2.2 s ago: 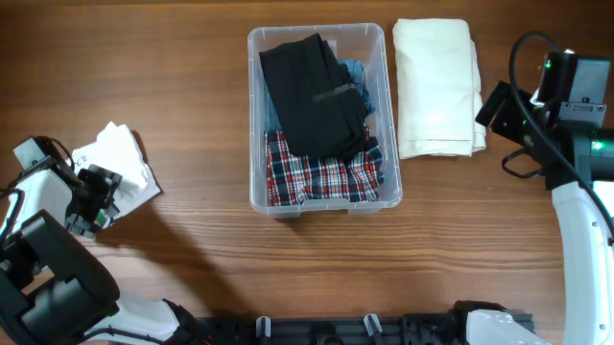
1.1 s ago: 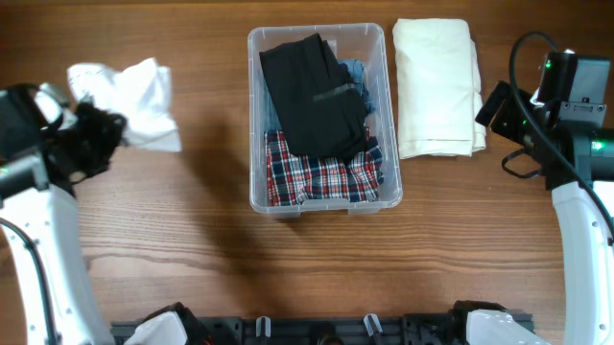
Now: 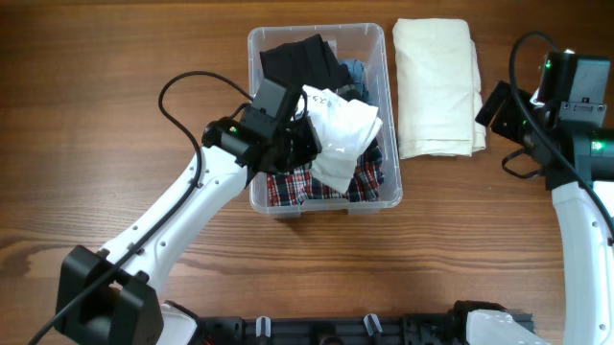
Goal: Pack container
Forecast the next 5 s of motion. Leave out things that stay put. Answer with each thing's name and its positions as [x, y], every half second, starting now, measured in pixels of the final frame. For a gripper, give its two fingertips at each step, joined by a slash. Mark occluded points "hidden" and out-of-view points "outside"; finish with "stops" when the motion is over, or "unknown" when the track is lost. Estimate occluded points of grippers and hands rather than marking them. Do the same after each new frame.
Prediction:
white printed shirt: [336, 137] [329, 149] [321, 155] [319, 157] stops
robot's left gripper: [314, 149]/[317, 148] [303, 167]/[306, 166] [269, 181]/[307, 168] [303, 136]/[303, 136] [317, 130]/[317, 130] [319, 137]/[319, 137] [334, 123]/[336, 123] [342, 156]/[346, 156] [330, 146]/[334, 145] [305, 177]/[309, 177] [317, 148]/[319, 147]

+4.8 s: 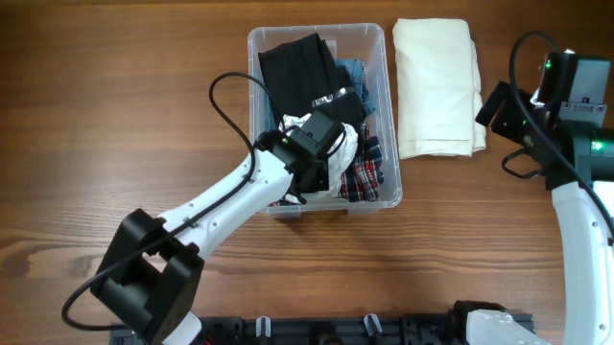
robot's left gripper: [306, 178]/[307, 178] [310, 69]/[310, 69] [304, 55]/[304, 55] [317, 71]/[317, 71] [359, 50]/[359, 50] [369, 97]/[369, 97] [283, 24]/[303, 21] [82, 73]/[126, 39] [62, 80]/[105, 43] stops

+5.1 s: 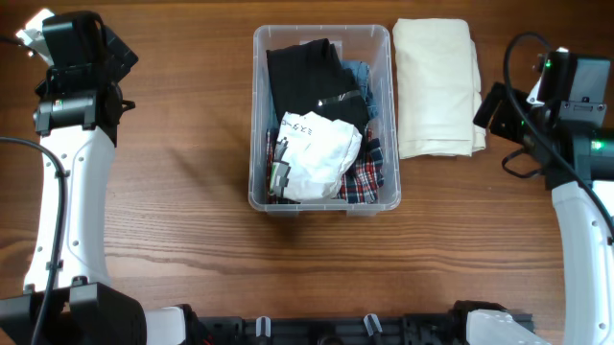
folded cream cloth: [438, 88] [438, 88] [438, 88] [438, 88] [438, 88] [439, 88] [453, 85] [468, 76] [370, 71] [308, 76] [309, 76]
robot's right gripper: [487, 102]/[542, 122] [478, 96]/[527, 116] [486, 89]/[530, 105] [467, 91]/[505, 100] [456, 109]/[483, 117] [460, 115]/[472, 118] [477, 92]/[479, 93] [499, 51]/[501, 52] [384, 60]/[386, 58] [319, 56]/[321, 54] [321, 54]/[323, 53]

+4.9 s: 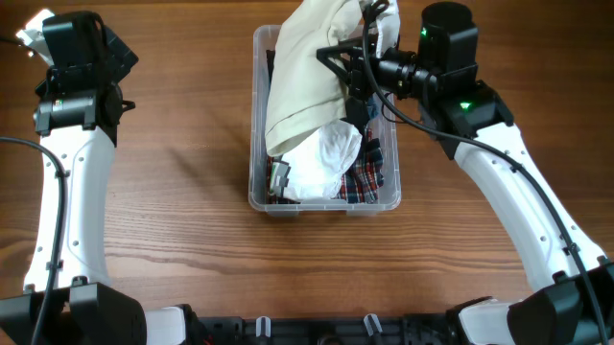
folded cream cloth: [310, 74] [305, 84] [316, 101] [322, 110] [325, 113] stops
robot's right gripper: [321, 53]/[323, 52] [310, 66]/[311, 65] [320, 100]/[322, 100] [347, 133]/[349, 133] [351, 128]/[384, 124] [357, 92]/[358, 92] [352, 133]/[354, 133] [337, 74]/[340, 73] [315, 65]/[320, 64] [318, 61]/[323, 60] [325, 121]/[330, 120]

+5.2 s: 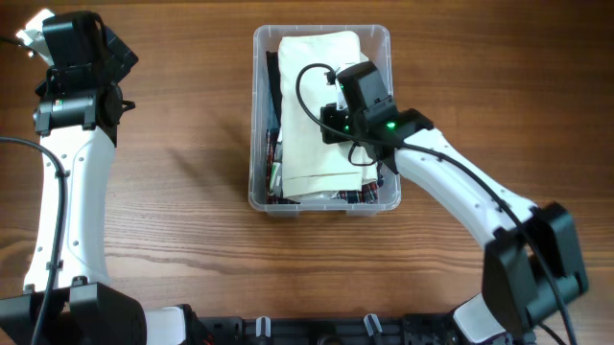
robot's right gripper: [323, 116]/[328, 116] [411, 141]/[427, 134] [542, 302]/[558, 279] [539, 343]/[573, 293] [558, 320]/[550, 298] [548, 298]/[511, 335] [515, 220]/[522, 226] [438, 173]/[481, 164] [432, 178]/[480, 175] [449, 174]/[498, 177] [449, 174]/[498, 177]

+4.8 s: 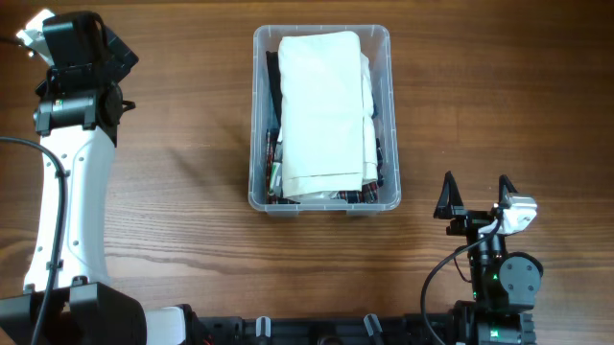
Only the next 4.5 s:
robot's left gripper: [62, 81]/[105, 44] [64, 96]/[107, 59] [78, 208]/[119, 168] [110, 223]/[149, 190] [129, 197]/[169, 176] [152, 185]/[200, 179] stops

